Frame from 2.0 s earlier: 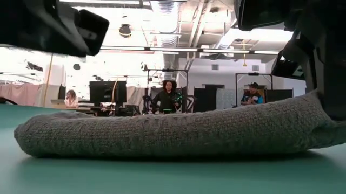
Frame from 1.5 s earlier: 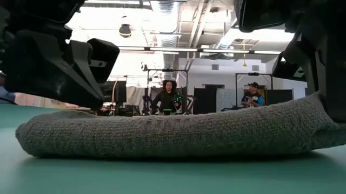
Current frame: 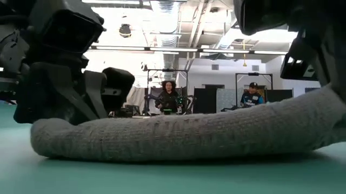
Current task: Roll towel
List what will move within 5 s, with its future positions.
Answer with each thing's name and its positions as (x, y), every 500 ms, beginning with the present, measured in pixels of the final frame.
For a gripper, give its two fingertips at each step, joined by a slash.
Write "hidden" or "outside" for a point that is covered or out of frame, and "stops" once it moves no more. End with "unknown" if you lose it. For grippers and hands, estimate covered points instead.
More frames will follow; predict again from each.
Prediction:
grey towel: (192, 133) (190, 128) (188, 124) (187, 120) (187, 120) (187, 120) (187, 122) (181, 132) (178, 144) (175, 143) (171, 138)
robot's left gripper: (97, 149)/(97, 149) (81, 165)/(81, 165) (35, 164)/(35, 164) (36, 157)/(36, 157) (99, 83)/(99, 83) (167, 92)/(167, 92) (185, 133)/(185, 133) (167, 146)/(167, 146) (156, 155)/(156, 155) (155, 156)/(155, 156) (148, 138)/(148, 138)
robot's right gripper: outside outside (345, 73)/(344, 78) (334, 46)/(333, 52) (323, 60)/(323, 65) (309, 68)/(308, 73) (312, 68)/(312, 73) outside outside outside outside

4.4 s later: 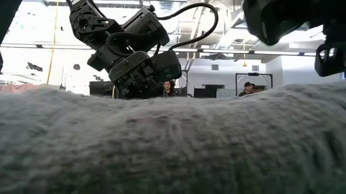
grey towel: (176, 144) (170, 137) (174, 140) (178, 142) (180, 144) (173, 142) (164, 140) (146, 136) (138, 135) (138, 134) (135, 134)
robot's left gripper: (155, 156)/(155, 156) (149, 137)/(149, 137) (145, 135)/(145, 135) (144, 135)/(144, 135) (141, 136)/(141, 136) (145, 104)/(145, 104) (137, 18)/(137, 18) (77, 1)/outside outside (93, 56)/(31, 81) (83, 77)/(8, 107)
robot's right gripper: outside outside outside (311, 87)/(311, 90) (338, 113)/(338, 117) (297, 109)/(298, 113) (285, 112)/(285, 115) (270, 113)/(271, 116) (262, 113)/(263, 116) (258, 112)/(259, 116) (256, 114)/(257, 117)

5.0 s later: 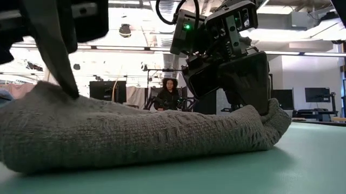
grey towel: (135, 134) (141, 140) (155, 135) (149, 122) (150, 114) (142, 112) (134, 110) (127, 109) (128, 110) (127, 112) (121, 119)
robot's left gripper: (83, 77)/(8, 107) (96, 123)/(37, 150) (51, 160)/(49, 161) (59, 82)/(58, 82) (72, 86)/(72, 85) (73, 82)/(73, 82) (67, 91)/(67, 91) (60, 112)/(60, 112) (55, 118)/(55, 118) (49, 121)/(49, 121) (57, 139)/(57, 139)
robot's right gripper: (256, 114)/(257, 117) (253, 115)/(254, 118) (254, 114)/(255, 117) (260, 112)/(260, 115) (253, 103)/(254, 107) (237, 96)/(239, 99) (223, 112)/(224, 115) (210, 122)/(211, 124) (215, 130)/(217, 132) (213, 137)/(215, 139) (204, 137)/(207, 139)

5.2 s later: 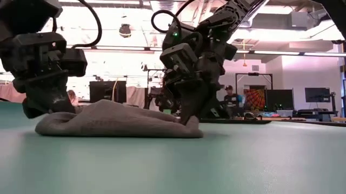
grey towel: (119, 122) (113, 120) (107, 119) (107, 119) (107, 119) (106, 119) (100, 118) (96, 115) (95, 113) (95, 110) (96, 114)
robot's left gripper: (60, 129)/(60, 129) (37, 128)/(37, 128) (50, 132)/(49, 131) (48, 132)/(48, 132) (50, 132)/(50, 131) (52, 131)/(51, 130) (49, 125)/(49, 125) (21, 71)/(21, 70) outside (58, 11)/(56, 8) (75, 74)/(75, 74)
robot's right gripper: (193, 134)/(195, 137) (180, 130)/(184, 134) (165, 97)/(170, 105) (144, 61)/(144, 64) (138, 60)/(138, 66) (143, 94)/(143, 97) (159, 131)/(159, 131) (157, 131)/(158, 131) (165, 136)/(166, 136) stops

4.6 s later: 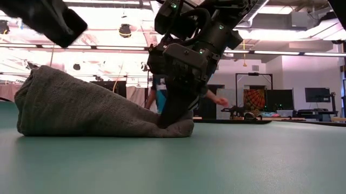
grey towel: (95, 110) (96, 116) (98, 122) (95, 124) (95, 123) (94, 121) (94, 123) stops
robot's left gripper: (66, 24)/(66, 23) (72, 77)/(72, 77) (53, 103)/(53, 103) (30, 132)/(30, 132) (31, 132)/(31, 132) (31, 133)/(31, 133) (31, 133)/(31, 133) (27, 134)/(27, 134) (20, 137)/(20, 137) stops
robot's right gripper: (164, 136)/(165, 136) (164, 136)/(165, 136) (164, 136)/(165, 136) (163, 131)/(164, 132) (157, 92)/(159, 97) (146, 66)/(146, 68) (151, 81)/(151, 81) (152, 121)/(152, 121) (158, 137)/(158, 137) (160, 140)/(161, 140) (161, 117)/(162, 117)

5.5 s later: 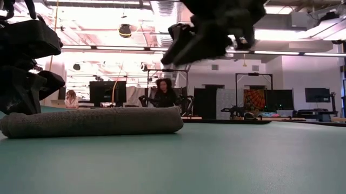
grey towel: (91, 122) (91, 122) (90, 123) (91, 121) (108, 119) (126, 118) (128, 118) (130, 118) (128, 117) (131, 117) (134, 113)
robot's left gripper: (21, 139)/(21, 139) (22, 139)/(22, 139) (22, 139)/(22, 139) (24, 137)/(24, 137) outside (37, 90)/(37, 90) (95, 86)/(95, 86) (68, 138)/(68, 138) (56, 126)/(56, 126) (59, 115)/(59, 115) (76, 28)/(76, 28)
robot's right gripper: (171, 60)/(160, 60) (165, 117)/(150, 104) (167, 134)/(159, 123) (172, 133)/(171, 132) (192, 127)/(191, 128) (201, 126)/(201, 128) (201, 125)/(202, 127) (206, 107)/(207, 110) (211, 116)/(211, 118) (200, 123)/(202, 124) (199, 125)/(201, 127)

